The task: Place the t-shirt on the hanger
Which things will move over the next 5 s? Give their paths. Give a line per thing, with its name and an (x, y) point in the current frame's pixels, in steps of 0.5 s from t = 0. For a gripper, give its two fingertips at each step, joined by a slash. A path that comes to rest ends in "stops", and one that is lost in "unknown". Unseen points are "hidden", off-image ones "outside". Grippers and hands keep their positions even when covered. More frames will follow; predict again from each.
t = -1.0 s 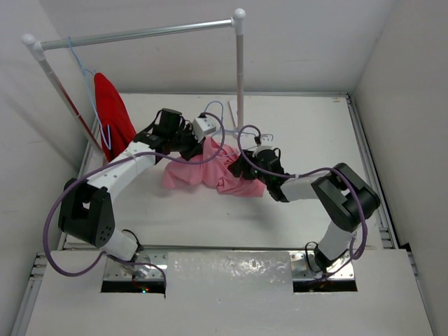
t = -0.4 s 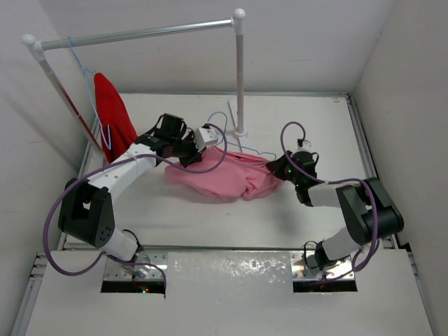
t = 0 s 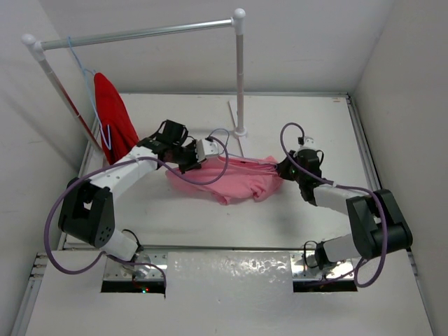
pink t-shirt: (225, 178) (224, 176) (224, 177) (225, 176) (226, 175) (239, 173) (253, 174) (253, 167) (256, 155) (234, 120) (219, 116)
light blue wire hanger: (228, 154) (233, 155) (234, 153) (237, 151) (240, 151) (247, 139) (263, 130) (254, 115) (247, 90) (230, 49) (215, 52)
robot's left gripper: (199, 165)/(200, 166) (204, 165)/(204, 166) (206, 166)/(207, 167) (211, 164)/(211, 165) (210, 155)/(211, 156) (214, 147)/(214, 148) (201, 136)/(202, 144) (188, 124)/(198, 146) (153, 104)/(178, 120) (156, 135)/(178, 150) (155, 140)/(176, 156)
robot's right gripper: (278, 166)/(279, 166) (275, 154)/(276, 154) (261, 161)/(268, 157) (246, 161)/(259, 144) (241, 157)/(242, 157) (260, 148)/(261, 147) (279, 141)/(279, 140) (270, 129)/(271, 128) (258, 102)/(259, 102) (242, 64)/(243, 63) (224, 67)/(225, 66)

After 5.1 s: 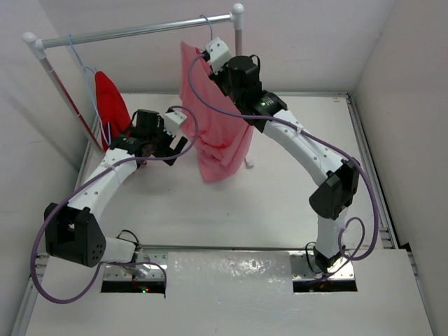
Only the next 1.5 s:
robot's left gripper: (155, 140)/(176, 155) (164, 153)/(183, 168) (168, 165)/(187, 178) (160, 159)/(181, 168)
robot's right gripper: (224, 71)/(225, 71) (236, 105)/(262, 88) (305, 168)/(332, 170) (311, 183)/(336, 190)

